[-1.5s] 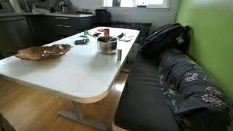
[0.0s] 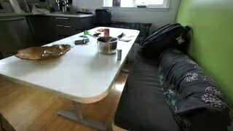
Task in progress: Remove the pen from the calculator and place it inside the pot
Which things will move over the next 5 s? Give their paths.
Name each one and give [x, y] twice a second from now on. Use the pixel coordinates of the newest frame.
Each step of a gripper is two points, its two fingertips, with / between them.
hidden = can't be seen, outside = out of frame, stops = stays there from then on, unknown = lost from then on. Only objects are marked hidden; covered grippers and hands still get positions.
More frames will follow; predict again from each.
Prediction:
gripper: [68, 11]/[62, 11] [74, 18]/[66, 20] [87, 21]/[78, 25] [86, 22]/[76, 25] [86, 32]/[77, 34] [87, 32]/[77, 35] [88, 36]/[79, 39] [88, 36]/[80, 39] [87, 38]/[82, 40] [86, 39]/[83, 40] [86, 39]/[84, 39]

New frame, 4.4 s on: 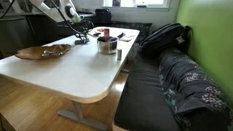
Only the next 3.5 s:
dark pen: [84, 39] [85, 38] [90, 32] [100, 21] [105, 16] [107, 17] [110, 23] [104, 31]
gripper: [87, 39]/[83, 40] [85, 39]/[84, 40] [89, 31]/[88, 31] [103, 18]/[102, 19] [106, 14]/[105, 16] [107, 15]/[107, 16] [112, 21]/[111, 22] [106, 29]/[105, 30]

